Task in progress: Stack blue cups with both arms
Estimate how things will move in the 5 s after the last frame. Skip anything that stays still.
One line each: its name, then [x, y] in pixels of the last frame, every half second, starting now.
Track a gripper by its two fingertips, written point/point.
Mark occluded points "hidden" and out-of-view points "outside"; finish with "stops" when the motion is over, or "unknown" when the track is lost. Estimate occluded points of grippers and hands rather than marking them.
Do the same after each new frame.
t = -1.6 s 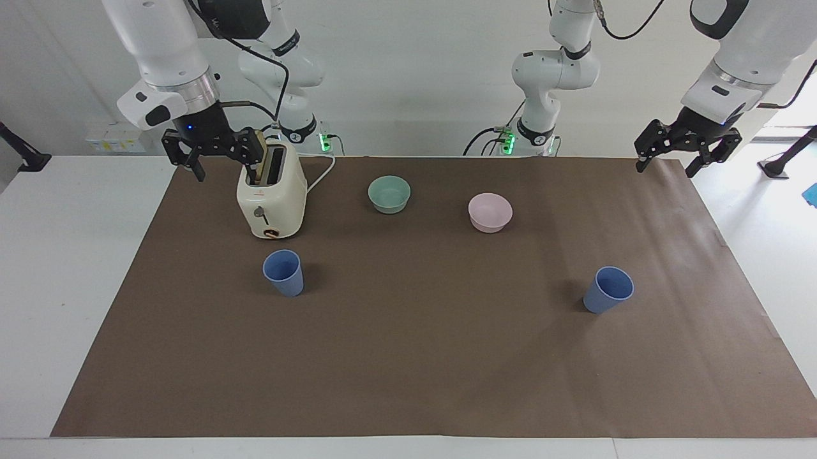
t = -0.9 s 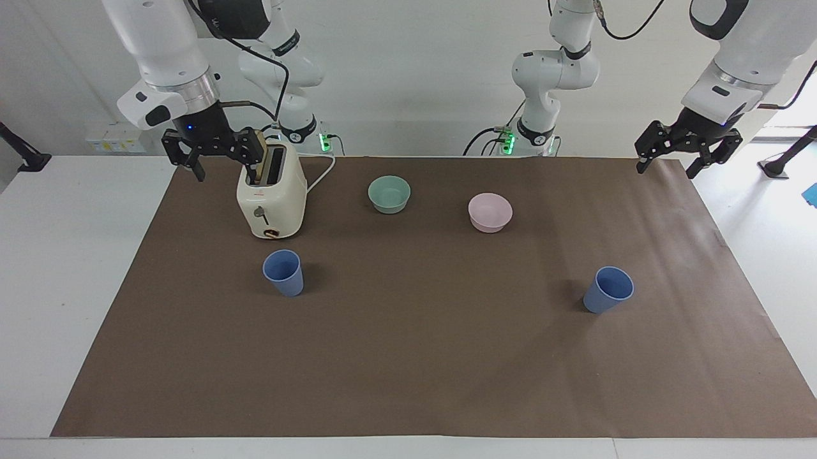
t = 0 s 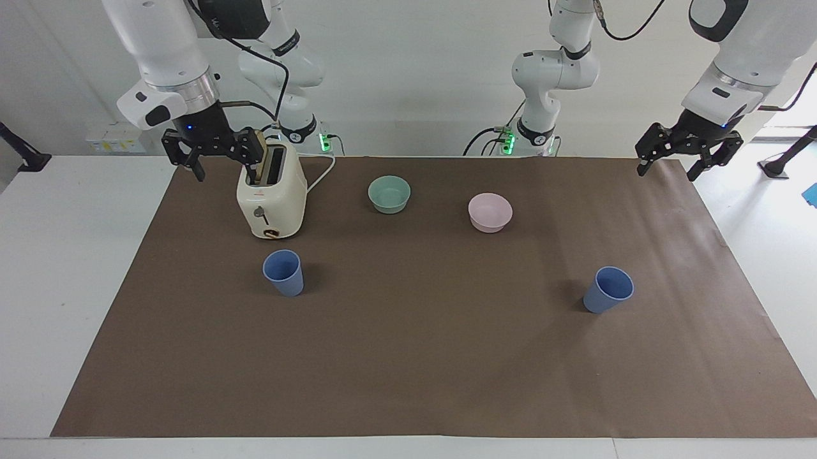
blue cup: [609, 289] [609, 289] [609, 289] [609, 289] [609, 289] [609, 289] [609, 289] [606, 286] [597, 278] [546, 271] [486, 267]
robot's left gripper: [643, 172]/[690, 176] [637, 199]/[683, 203] [631, 232]/[675, 235] [629, 261]/[671, 263] [625, 280]/[666, 282] [615, 288]/[649, 290] [616, 287]/[638, 288] [624, 287]/[626, 287] [625, 282]/[627, 282] [556, 274]/[558, 274] [498, 270]/[499, 270]

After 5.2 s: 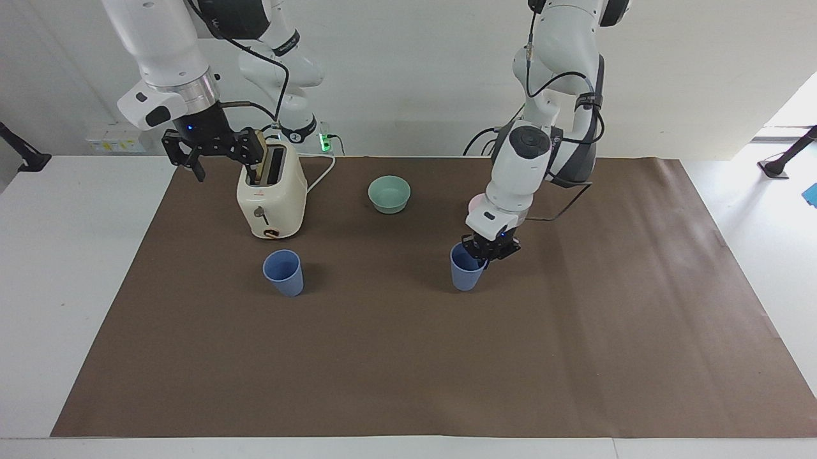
blue cup: [467, 266] [448, 263] stops
blue cup: [283, 273] [283, 273] [283, 273] [283, 273] [283, 273] [283, 273] [282, 272] [282, 267] [297, 253] [325, 244] [372, 231]
robot's left gripper: [481, 268]/[482, 268] [461, 264]/[463, 264] [452, 263]/[472, 263] [458, 251]/[495, 252] [535, 224]/[576, 227] [594, 207]/[638, 210] [620, 192]/[666, 196] [624, 185]/[669, 190] stops
robot's right gripper: [204, 178]/[252, 177] [205, 178]/[252, 177] [205, 179]/[252, 178] [211, 204]/[256, 203] [230, 239]/[270, 238] [236, 261]/[272, 261] [254, 274]/[275, 273] [266, 274]/[268, 274] [283, 257]/[285, 257] [352, 236]/[354, 236] [417, 220]/[418, 220]

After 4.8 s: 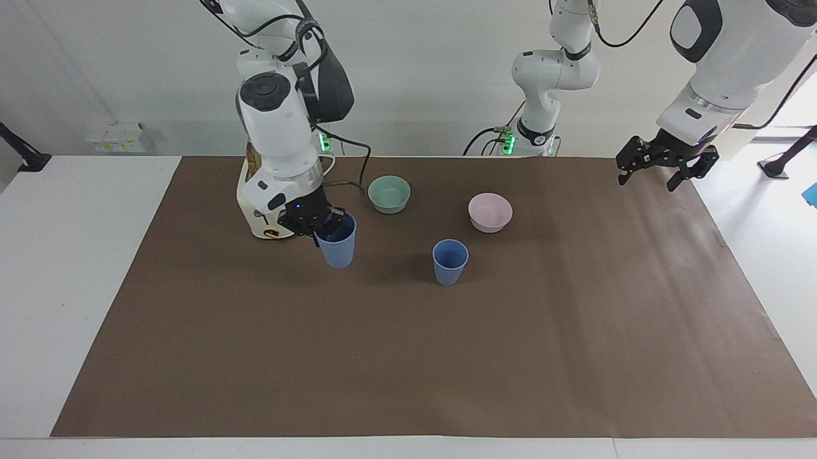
blue cup: [336, 240] [426, 219] [452, 236] [454, 236] [452, 242] [451, 248] [451, 255] stops
robot's right gripper: [392, 223]/[394, 223] [427, 232]/[429, 232] [435, 238]/[436, 238] [436, 242]/[438, 242] [435, 248]/[436, 248] [435, 252]/[436, 252] [428, 252]/[443, 252] [420, 240]/[436, 241] [344, 213]/[385, 212] [253, 184]/[301, 181] [199, 164]/[249, 160]

